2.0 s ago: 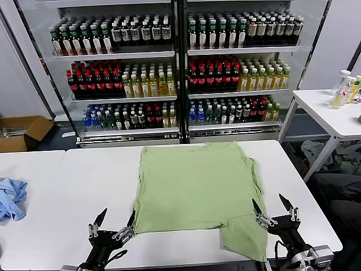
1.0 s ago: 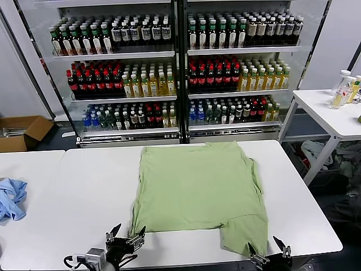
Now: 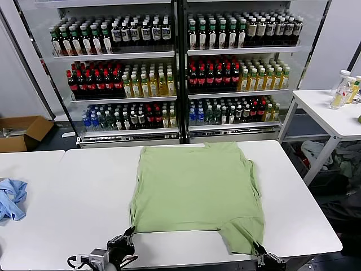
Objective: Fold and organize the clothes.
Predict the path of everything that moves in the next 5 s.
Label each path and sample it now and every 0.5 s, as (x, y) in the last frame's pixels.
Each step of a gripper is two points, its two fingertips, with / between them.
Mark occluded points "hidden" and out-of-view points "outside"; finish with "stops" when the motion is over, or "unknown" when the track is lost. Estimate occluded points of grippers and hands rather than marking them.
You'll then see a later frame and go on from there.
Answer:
light green polo shirt: (198, 191) (195, 188) (194, 180) (193, 177) (193, 177) (193, 177) (193, 177) (193, 177) (192, 182) (188, 195) (184, 206)
robot's left gripper: (132, 228)/(133, 228) (126, 221)/(128, 221) (128, 209)/(129, 209) (132, 195)/(133, 195) (134, 189)/(137, 189) (122, 193)/(137, 194) (121, 194)/(138, 196) (131, 197)/(136, 197) (132, 200)/(133, 201) (125, 212)/(126, 212) (113, 235)/(114, 236)
robot's right gripper: (258, 243)/(256, 243) (264, 221)/(262, 221) (260, 193)/(258, 193) (250, 178)/(248, 178) (245, 174)/(239, 176) (263, 180)/(244, 184) (267, 192)/(250, 193) (256, 196)/(251, 197) (258, 200)/(256, 201) (257, 214)/(255, 215) (258, 227)/(255, 228)

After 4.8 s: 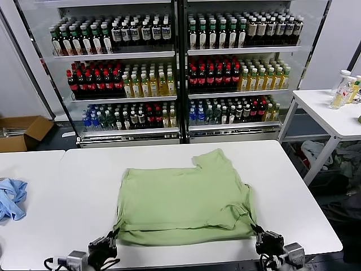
light green polo shirt: (186, 203) (182, 209) (182, 209) (182, 209) (182, 209) (182, 209) (182, 209) (181, 208) (181, 211) (182, 218) (182, 221)
robot's left gripper: (117, 226)/(119, 226) (105, 231)/(111, 232) (93, 206)/(114, 207) (100, 185)/(120, 185) (108, 176)/(128, 176) (114, 177)/(129, 177) (122, 179)/(125, 179) (121, 175)/(122, 174) (120, 176)/(121, 175) (121, 190)/(122, 190) (121, 206)/(123, 206)
robot's right gripper: (256, 225)/(255, 226) (262, 212)/(251, 216) (260, 183)/(238, 187) (243, 160)/(223, 162) (234, 154)/(216, 156) (229, 160)/(214, 161) (220, 164)/(215, 164) (216, 160)/(215, 160) (226, 160)/(225, 160) (240, 178)/(239, 179) (247, 199)/(242, 200)

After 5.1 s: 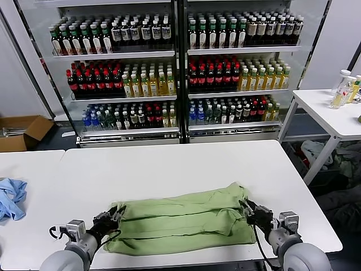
light green polo shirt: (182, 222) (182, 222) (182, 222) (179, 221) (172, 220) (148, 217) (125, 215) (130, 215) (136, 215) (141, 215) (141, 215)
robot's left gripper: (120, 206)/(124, 206) (107, 208)/(127, 208) (107, 217)/(128, 215) (114, 221)/(121, 220) (110, 219)/(111, 219) (53, 204)/(55, 203) (77, 189)/(78, 189) (130, 192)/(131, 192) (153, 195)/(156, 194) (136, 193)/(151, 190) (100, 207)/(120, 202)
robot's right gripper: (249, 200)/(242, 201) (259, 204)/(239, 207) (262, 204)/(239, 208) (264, 203)/(241, 207) (266, 200)/(243, 204) (265, 198)/(241, 202) (263, 198)/(240, 202) (262, 197)/(239, 202) (261, 196)/(238, 200) stops

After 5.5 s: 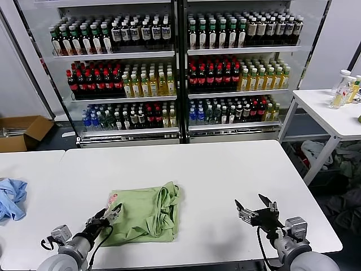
light green polo shirt: (141, 215) (141, 214) (123, 209) (78, 197) (68, 188) (99, 196) (125, 201) (134, 203) stops
robot's left gripper: (104, 211)/(121, 205) (114, 208)/(119, 204) (114, 201)/(115, 200) (76, 189)/(76, 188) (51, 163)/(52, 163) (113, 184)/(115, 184) (153, 196)/(155, 196) (170, 189)/(181, 190) (124, 184)/(145, 182) (85, 188)/(108, 183) (76, 192)/(99, 185)
robot's right gripper: (261, 196)/(239, 200) (262, 198)/(239, 202) (263, 198)/(240, 202) (262, 196)/(239, 200) (257, 195)/(234, 200) (257, 195)/(234, 199) (258, 194)/(236, 198) (254, 191)/(232, 195) (220, 187)/(199, 189) (189, 190)/(169, 190) (175, 190)/(163, 189)

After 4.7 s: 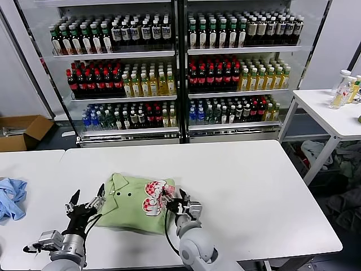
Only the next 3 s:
light green polo shirt: (134, 203) (134, 202) (154, 193) (175, 185) (184, 182) stops
robot's left gripper: (80, 190)/(103, 184) (74, 193)/(97, 186) (74, 193)/(97, 187) (79, 192)/(102, 187) (83, 193)/(106, 189) (88, 192)/(111, 188) (90, 189)/(115, 187)
robot's right gripper: (184, 190)/(165, 190) (171, 188)/(164, 188) (181, 177)/(179, 177) (205, 164)/(204, 165) (232, 154)/(220, 158) (256, 165)/(234, 171) (271, 178)/(246, 182)

